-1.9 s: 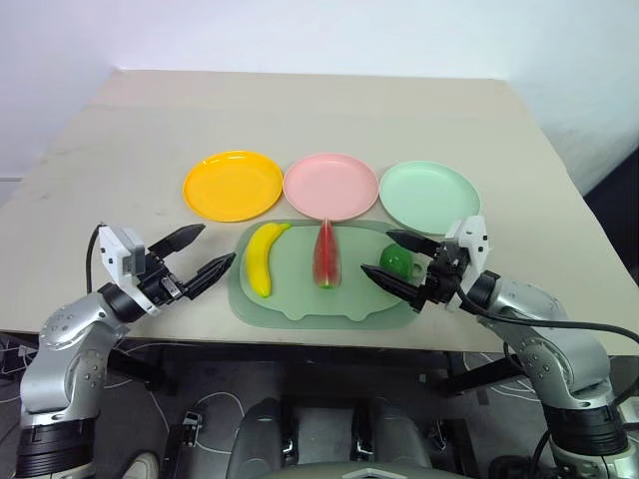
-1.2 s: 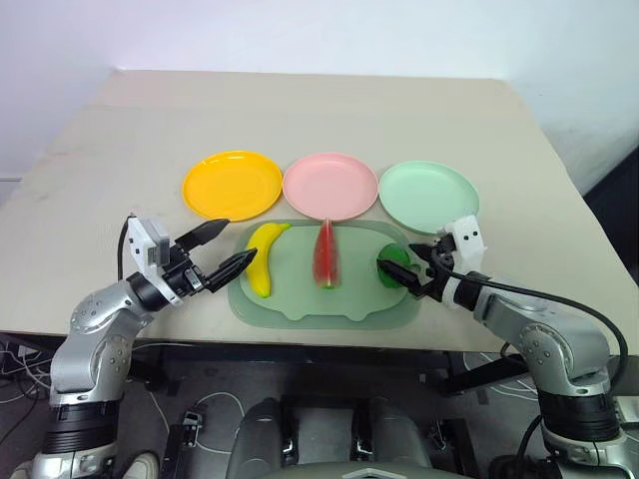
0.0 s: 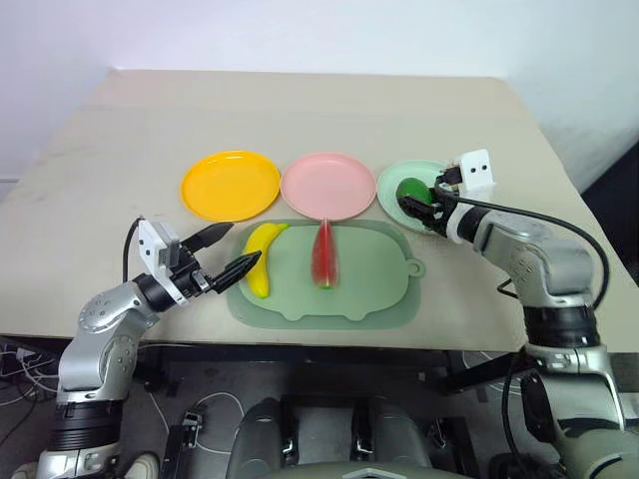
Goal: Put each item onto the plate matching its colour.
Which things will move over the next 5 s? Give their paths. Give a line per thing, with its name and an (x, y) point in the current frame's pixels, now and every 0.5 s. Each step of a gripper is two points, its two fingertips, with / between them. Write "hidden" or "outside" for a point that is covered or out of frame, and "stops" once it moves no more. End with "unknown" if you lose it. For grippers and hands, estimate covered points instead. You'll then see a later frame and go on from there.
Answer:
green lime: (413, 197) (432, 192) (446, 189) (456, 187) (456, 187) (456, 187) (456, 187) hidden hidden hidden (454, 184)
red watermelon slice: (326, 256) (326, 256) (326, 256) (326, 256) (324, 256) (316, 255) (310, 247) (310, 200) (313, 181) stops
right gripper: (398, 200)/(429, 186) (380, 209)/(407, 196) (345, 224)/(373, 212) (306, 243)/(335, 232) (302, 263)/(334, 245) (303, 277)/(330, 254) (308, 264)/(327, 248) (306, 219)/(327, 204) (306, 191)/(330, 178) (299, 172)/(328, 158) (302, 182)/(332, 163)

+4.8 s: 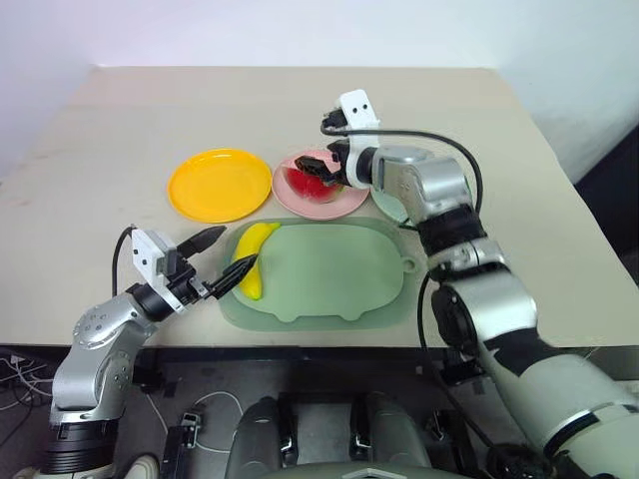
red watermelon slice: (313, 185) (319, 184) (324, 184) stops
yellow banana: (260, 257) (260, 257) (260, 257) (262, 257) (266, 256) (266, 256) (268, 257) (271, 257) (265, 227) (246, 178) (230, 176)
left gripper: (226, 228)/(258, 254) (226, 228)/(261, 248) (229, 230)/(268, 243) (240, 235)/(268, 240) (247, 234)/(257, 235) (239, 228)/(265, 235) (245, 238)/(271, 245) (252, 247)/(277, 256) (246, 224)/(272, 230) (227, 179)/(251, 179) (212, 171)/(235, 173)
right gripper: (295, 161)/(327, 147) (312, 199)/(341, 178) (329, 229)/(356, 202) (335, 239)/(364, 211) (335, 238)/(363, 210) (332, 237)/(358, 210) (334, 236)/(362, 209) (336, 234)/(365, 209) (333, 232)/(363, 207) stops

